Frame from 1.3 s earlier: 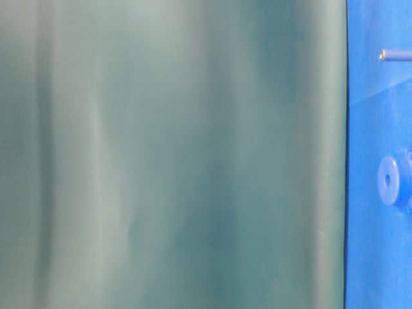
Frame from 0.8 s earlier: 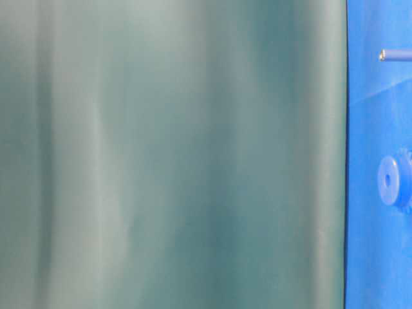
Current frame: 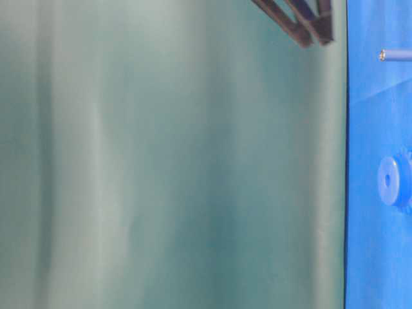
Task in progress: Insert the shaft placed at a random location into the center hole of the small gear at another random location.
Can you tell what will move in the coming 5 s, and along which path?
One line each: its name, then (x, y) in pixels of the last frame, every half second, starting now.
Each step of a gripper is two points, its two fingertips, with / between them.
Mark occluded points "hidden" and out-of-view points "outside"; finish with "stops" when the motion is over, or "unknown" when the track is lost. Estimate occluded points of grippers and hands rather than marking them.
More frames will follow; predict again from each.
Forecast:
light blue metal shaft: (402, 55) (402, 55) (402, 55) (379, 60) (360, 68) (352, 98) (343, 172) (350, 182) (362, 184) (356, 184) (349, 183)
black robot gripper: (328, 42)/(307, 45) (387, 58)/(362, 55) (396, 59)/(376, 57) (366, 65)/(354, 64) (341, 73)/(336, 72) (332, 103)/(328, 102) (324, 178)/(321, 176) (331, 188)/(328, 186) (343, 191)/(339, 189) (337, 192)/(333, 190) (329, 191)/(326, 189)

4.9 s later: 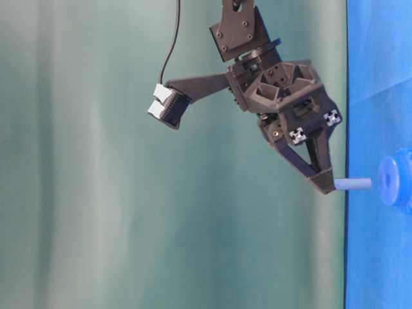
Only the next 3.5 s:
light blue metal shaft: (348, 184) (354, 180) (374, 180) (389, 181) (397, 181) (402, 181) stops
black robot gripper: (328, 192)/(325, 189) (335, 187)/(331, 185) (355, 187)/(351, 185) (371, 188)/(366, 186) (379, 188)/(374, 186) (362, 189)/(356, 185) (310, 191)/(300, 184) (280, 192)/(268, 183)

